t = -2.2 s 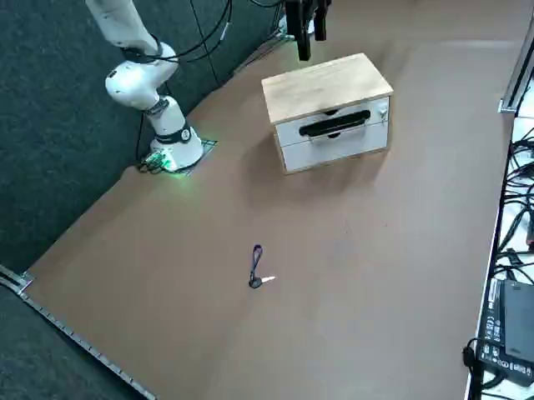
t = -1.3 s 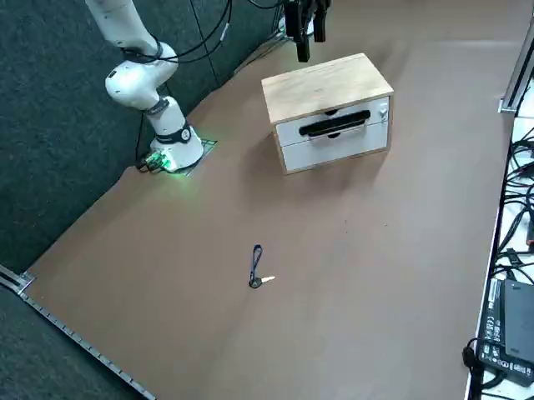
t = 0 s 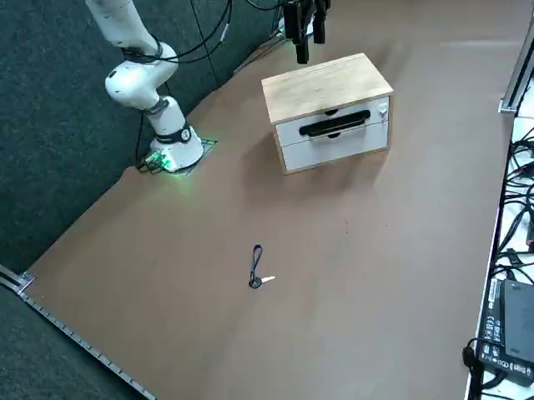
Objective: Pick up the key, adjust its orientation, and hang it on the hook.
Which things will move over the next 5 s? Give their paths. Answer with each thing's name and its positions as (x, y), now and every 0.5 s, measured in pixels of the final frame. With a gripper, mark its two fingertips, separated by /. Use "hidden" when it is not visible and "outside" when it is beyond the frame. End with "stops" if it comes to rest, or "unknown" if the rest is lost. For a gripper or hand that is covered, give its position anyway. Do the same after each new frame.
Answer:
gripper: (302, 63)/(319, 44) (296, 65)/(319, 47) (272, 81)/(309, 66) (246, 108)/(289, 101) (235, 132)/(277, 131) (227, 181)/(265, 182) (230, 215)/(265, 218) (234, 237)/(266, 241) (235, 246)/(265, 251) (239, 250)/(269, 254) (240, 250)/(269, 255)

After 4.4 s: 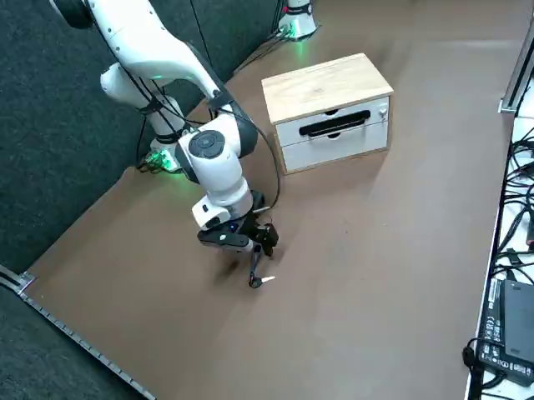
key with blue strap: (258, 269) (258, 269) (258, 269) (258, 269) (262, 266) (265, 262) (268, 257) (270, 251) (271, 244) (284, 226) (299, 205)
gripper: (239, 249)/(269, 254) (240, 250)/(269, 255) (242, 251)/(268, 255) (248, 253)/(263, 256) (252, 253)/(262, 254) (260, 243)/(267, 243) (264, 235)/(268, 235) (265, 233)/(266, 233) (265, 224)/(266, 224) (268, 204)/(269, 204) (284, 186)/(285, 186)

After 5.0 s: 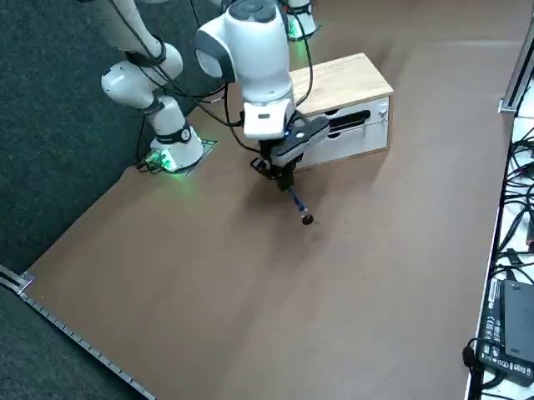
key with blue strap: (299, 205) (320, 189) (339, 174) (355, 159) (371, 150) (381, 141) (383, 135) (383, 130) (384, 124) stops
gripper: (284, 186)/(285, 186) (299, 176)/(300, 175) (323, 165)/(323, 164) (346, 152)/(346, 151) (363, 146)/(363, 145) (371, 138)/(370, 137) (375, 128)/(374, 127) (376, 123)/(375, 122) (376, 122)/(375, 121) (373, 122)/(372, 122) (371, 122)/(370, 122)

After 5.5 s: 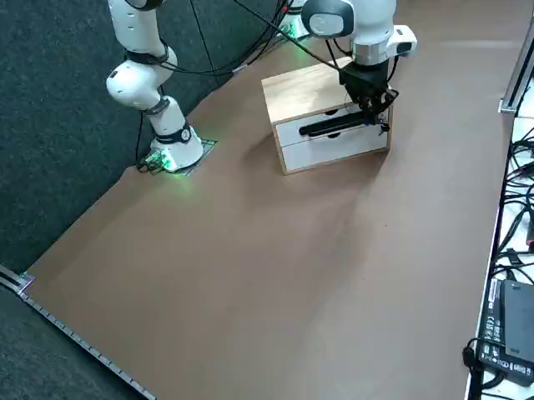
key with blue strap: (379, 123) (378, 123) (377, 127) (377, 133) stops
gripper: (370, 122)/(369, 122) (369, 122)/(368, 122) (379, 123)/(359, 116) (389, 116)/(360, 107) (397, 100)/(367, 91) (381, 82)/(359, 67) (357, 61)/(348, 42) (330, 50)/(337, 31) (307, 48)/(323, 30) (303, 51)/(320, 33) (302, 53)/(320, 35)

